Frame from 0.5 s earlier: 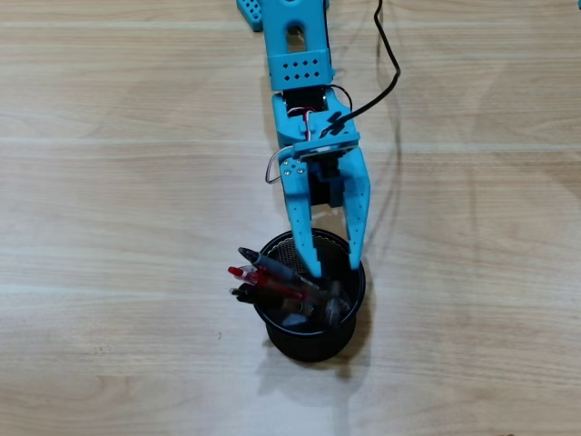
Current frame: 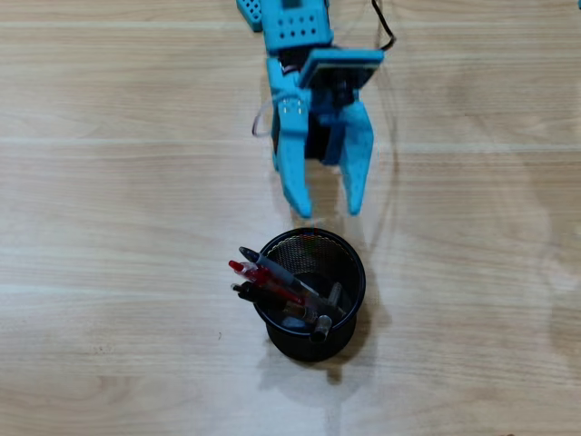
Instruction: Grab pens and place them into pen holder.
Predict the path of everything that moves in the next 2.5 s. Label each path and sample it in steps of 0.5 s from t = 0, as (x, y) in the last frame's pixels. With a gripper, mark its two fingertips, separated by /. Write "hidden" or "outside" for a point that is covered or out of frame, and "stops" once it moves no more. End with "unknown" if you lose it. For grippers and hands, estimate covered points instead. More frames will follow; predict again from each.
blue robot gripper: (306, 216)/(354, 213) (296, 167)/(324, 165) (285, 119)/(293, 117) (280, 109)/(282, 106) (275, 108)/(276, 105) (275, 108)/(276, 105)

